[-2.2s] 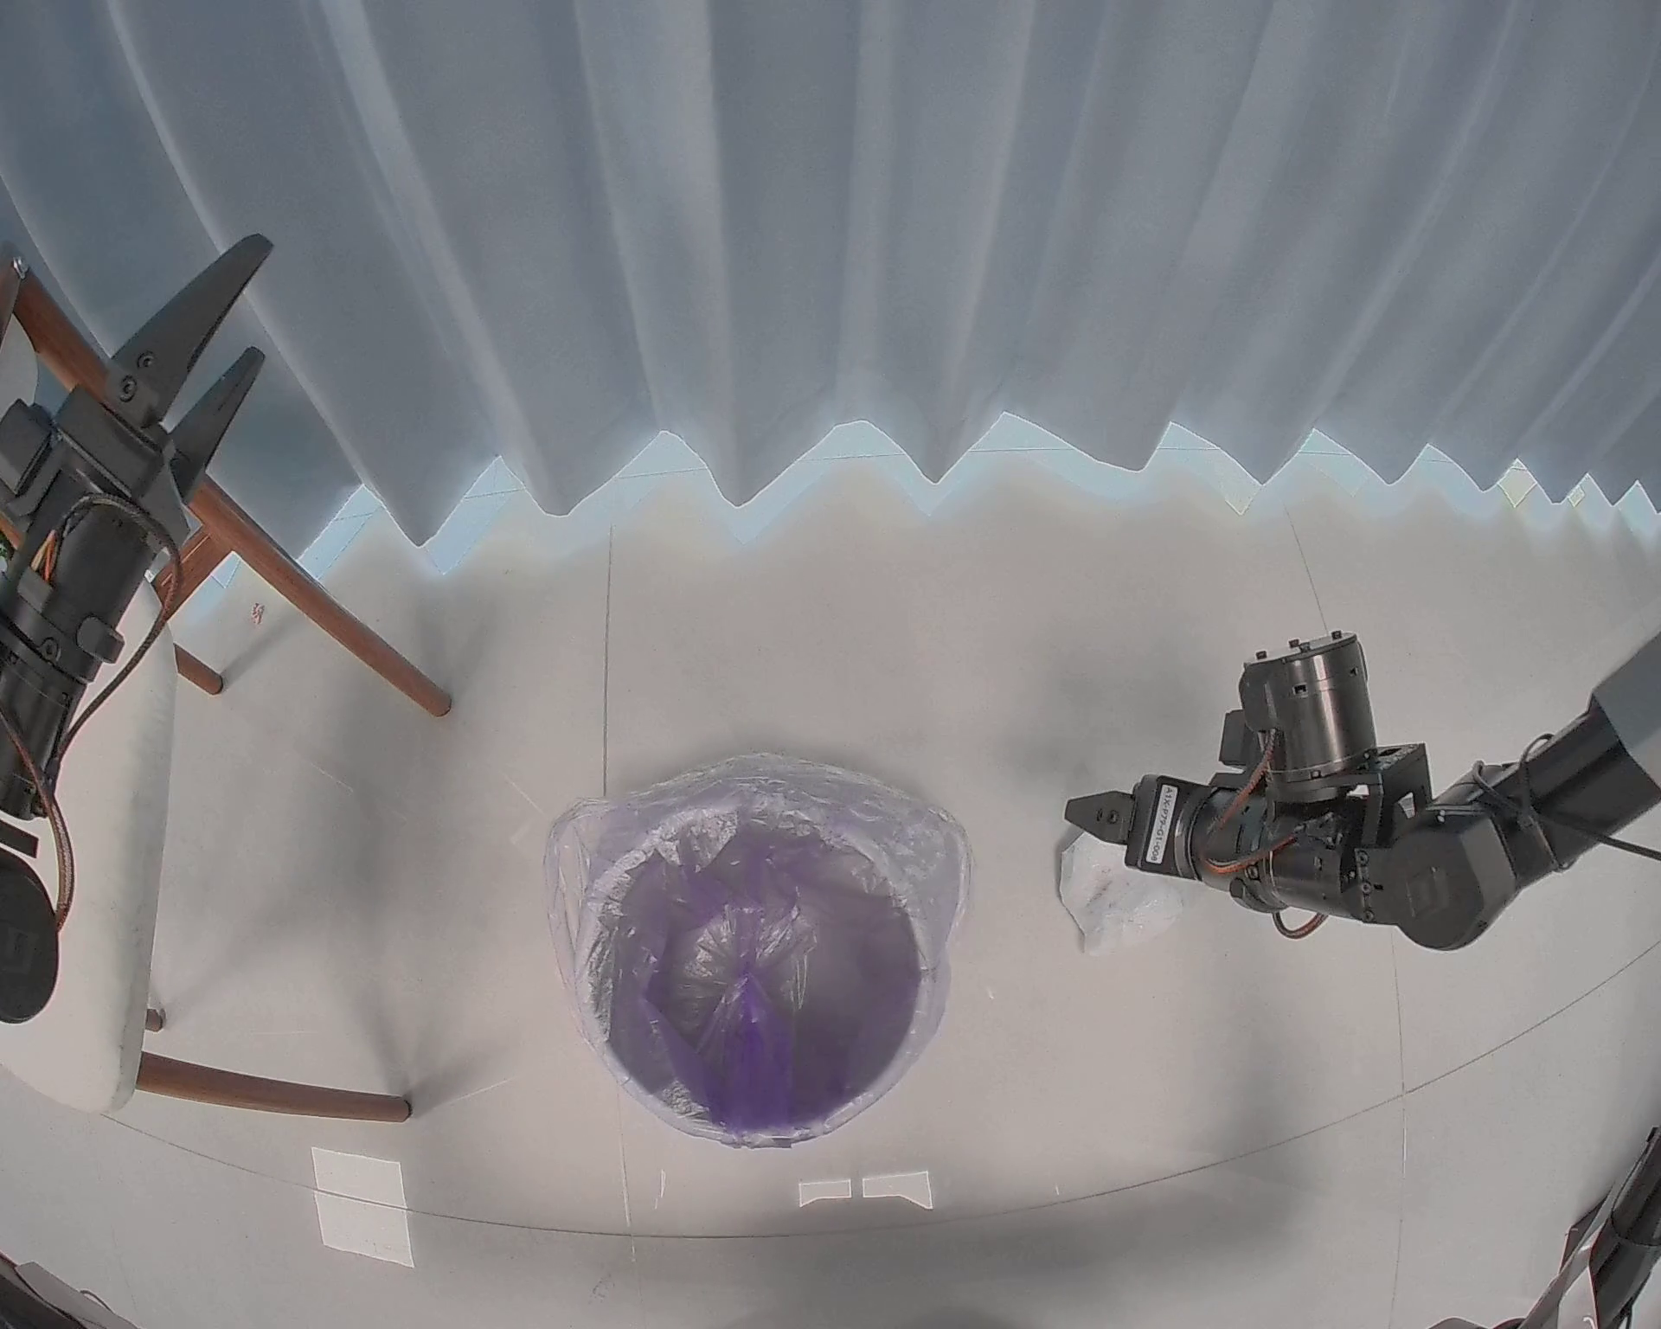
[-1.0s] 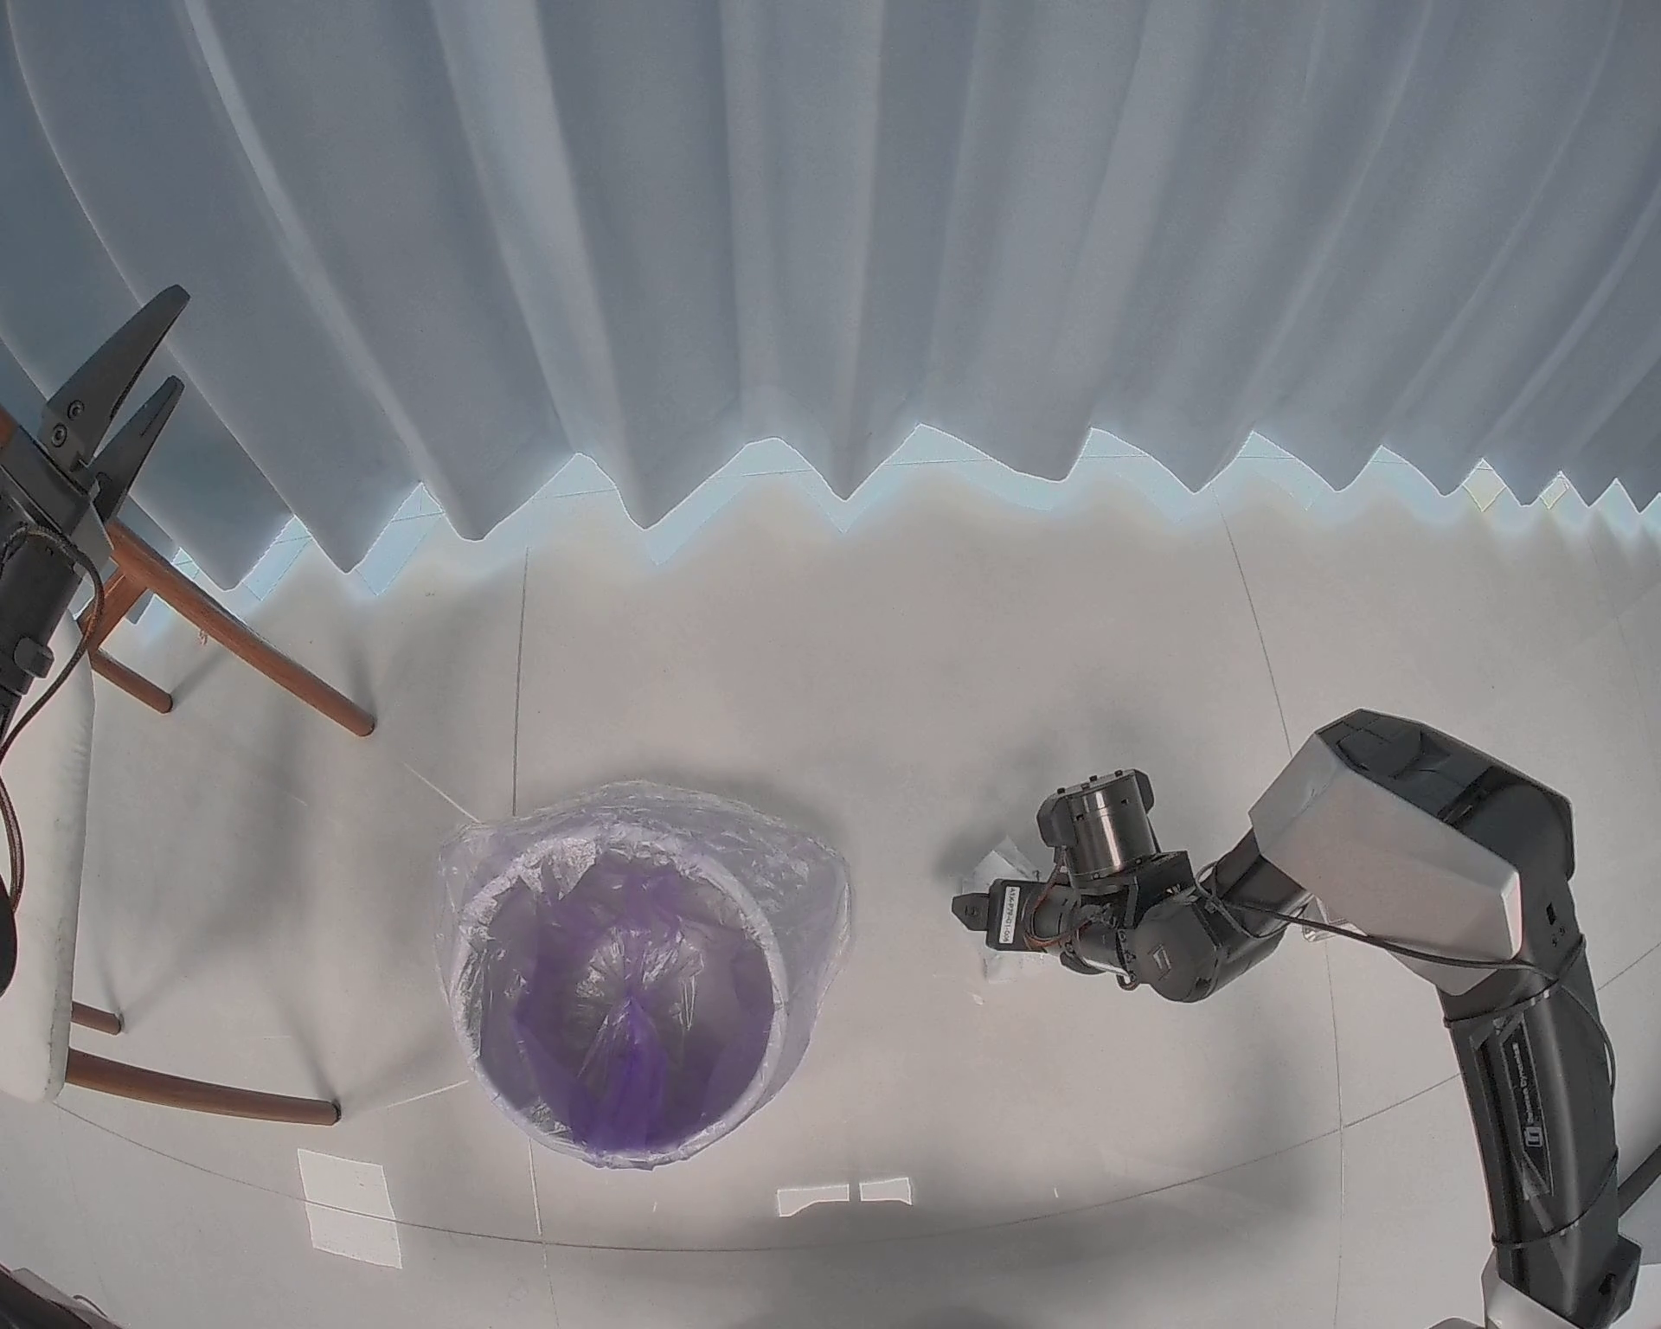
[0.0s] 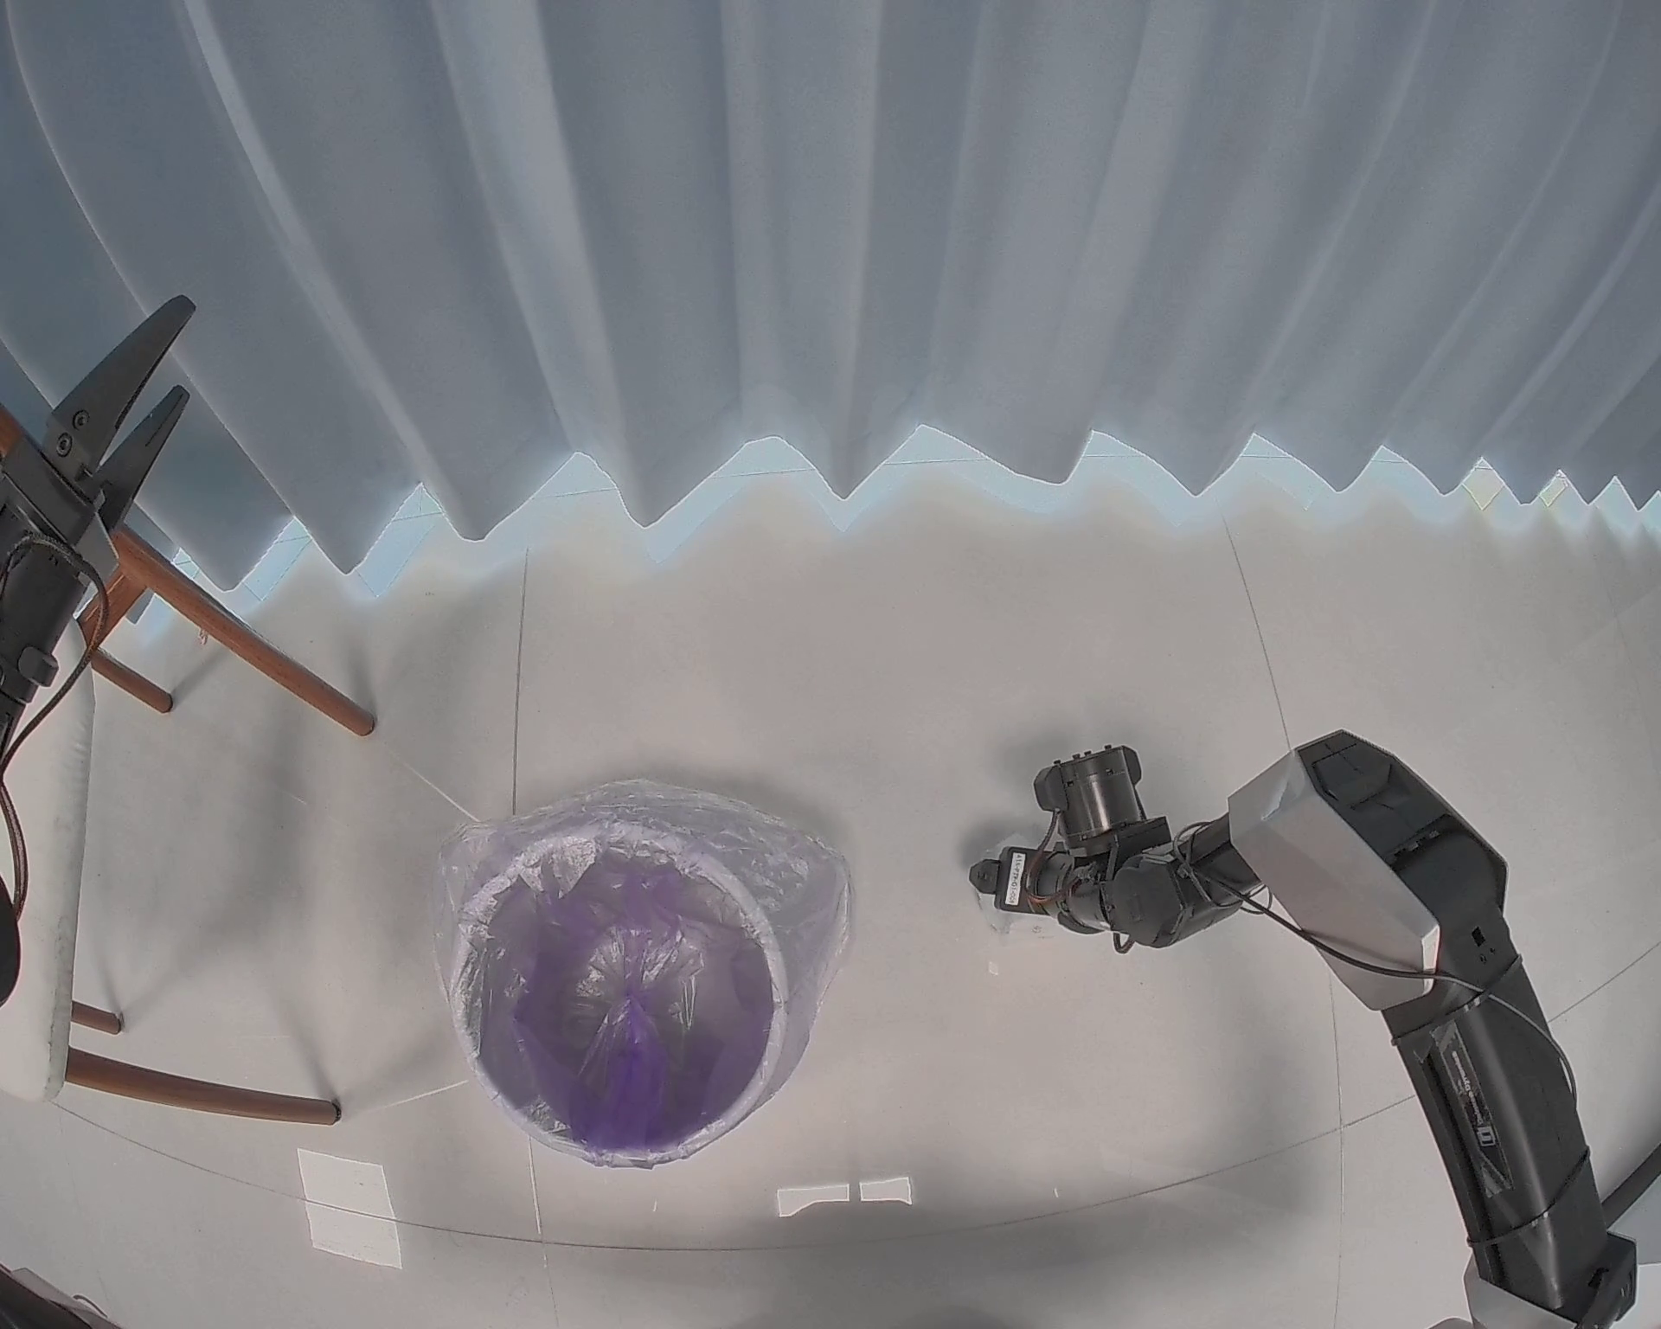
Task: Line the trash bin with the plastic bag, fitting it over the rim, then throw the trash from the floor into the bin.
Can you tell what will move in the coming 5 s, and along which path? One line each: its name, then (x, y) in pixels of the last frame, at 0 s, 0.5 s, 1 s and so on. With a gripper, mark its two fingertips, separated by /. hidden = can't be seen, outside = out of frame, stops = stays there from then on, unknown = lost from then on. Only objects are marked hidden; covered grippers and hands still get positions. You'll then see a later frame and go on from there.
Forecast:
crumpled white tissue: (1033, 901) (1046, 911) (1033, 887) (1020, 864) (998, 847) (976, 839) (975, 842) (970, 848) (968, 856) (967, 865) (953, 893)
robot's left gripper: (175, 391)/(177, 309) (176, 394)/(179, 312) (176, 393)/(179, 312) (180, 397)/(182, 315) (185, 402)/(188, 322) (192, 405)/(194, 324) (196, 408)/(197, 328) (195, 409)/(196, 329) (252, 456)/(235, 379) (364, 640)/(281, 640) (287, 933)/(228, 1035)
robot's right gripper: (980, 879)/(1074, 889) (1024, 896)/(1031, 897) (1026, 869)/(1032, 870) (1021, 843)/(1026, 844) (967, 856)/(1064, 874) (951, 829)/(1048, 845) (1002, 844)/(1010, 847) (1009, 800)/(1017, 806) (1044, 681)/(1053, 688) (1090, 714)/(1101, 713) (1000, 863)/(1013, 859)

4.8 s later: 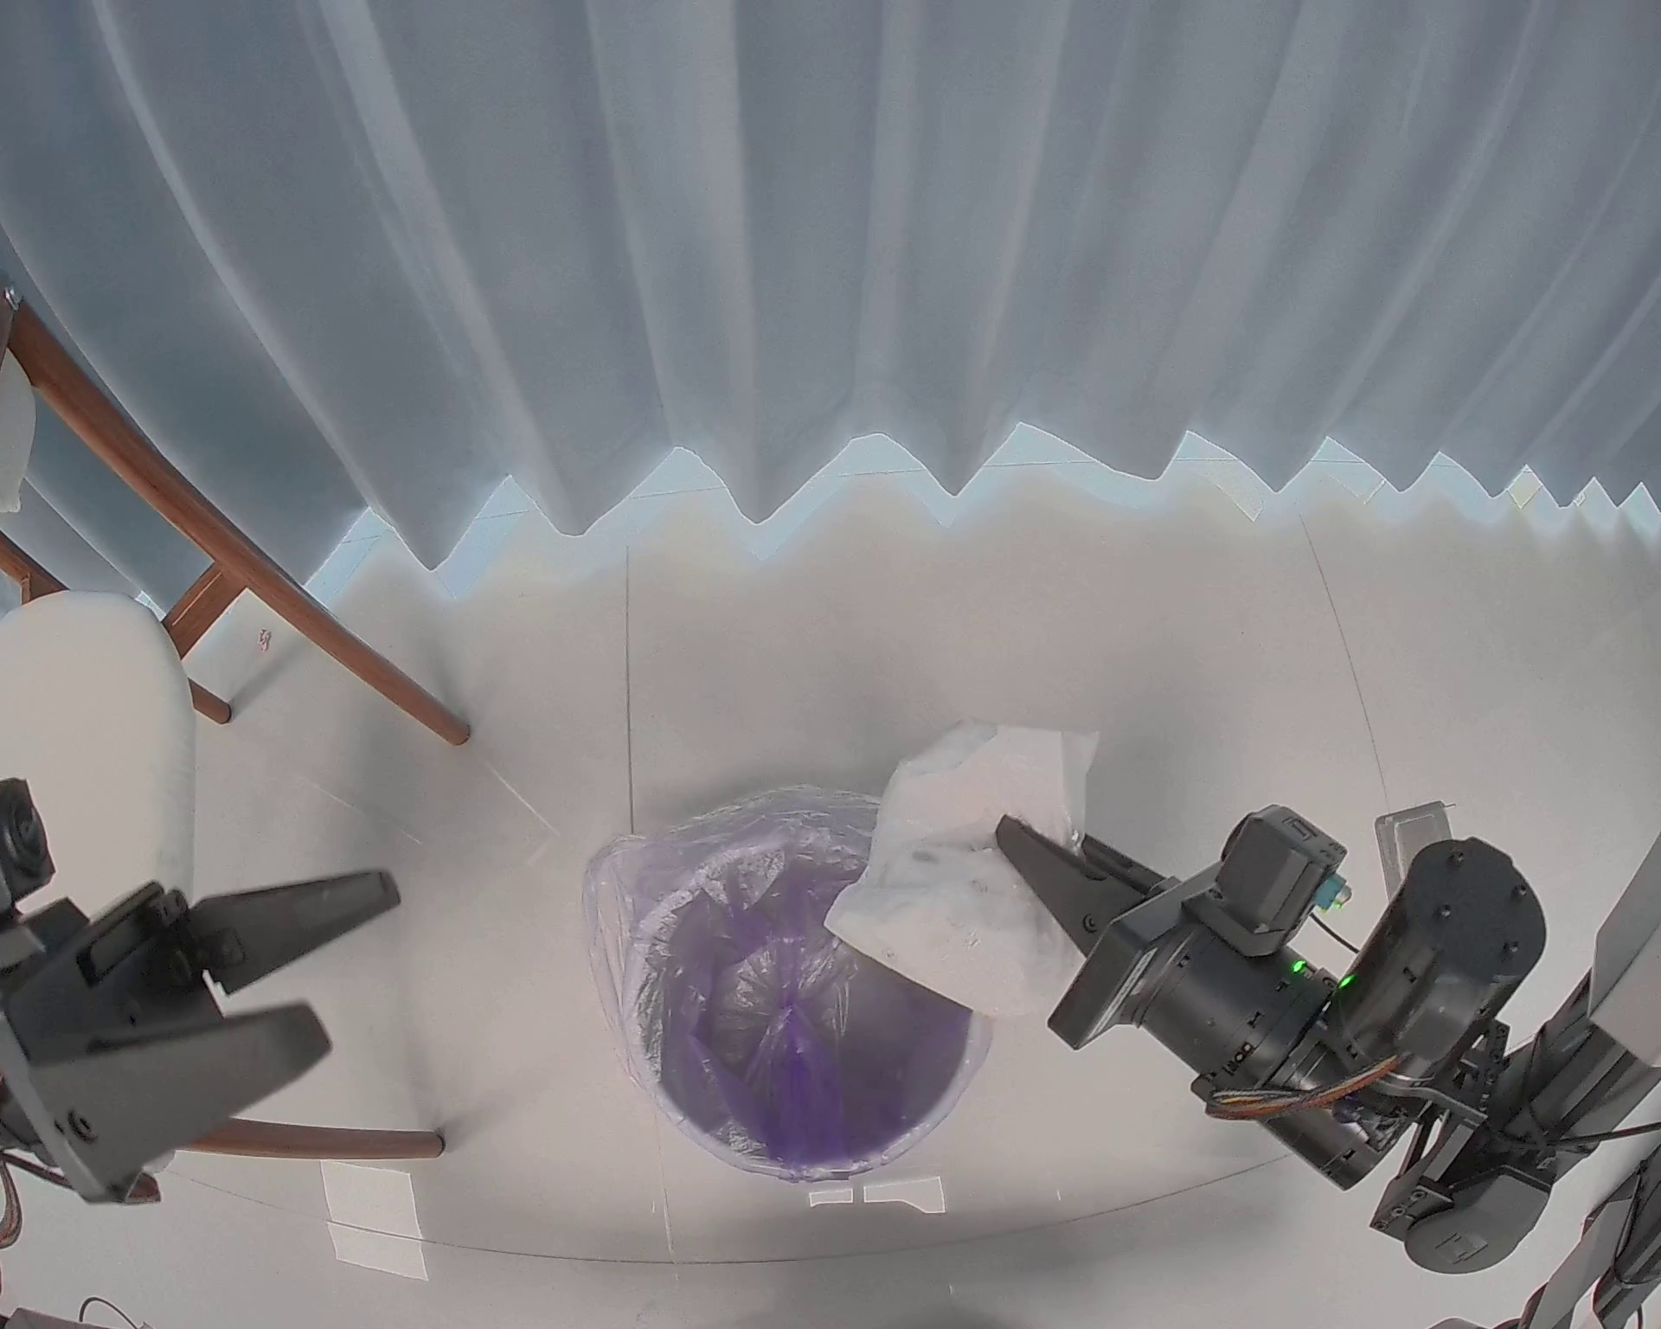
crumpled white tissue: (966, 870) (935, 928) (901, 958) (865, 982) (830, 1005) stops
robot's left gripper: (376, 892)/(294, 1038) (116, 994)/(93, 1103) (199, 1180)/outside (82, 1107)/(183, 1154) (81, 1109)/(175, 1147) (73, 1107)/(176, 1160) (50, 1106)/(153, 1143) (66, 1107)/(182, 1167) (81, 1118)/(199, 1182) stops
robot's right gripper: (1012, 837)/(1025, 833) (981, 900)/(994, 897) (906, 970)/(918, 966) (843, 982)/(895, 968) (865, 909)/(1002, 884) (1329, 780)/(1440, 771) (1593, 842)/outside (1574, 1075)/(1658, 1044) (1580, 1077)/(1658, 1046) (1568, 1090)/(1652, 1049) (1567, 1091)/(1656, 1043)

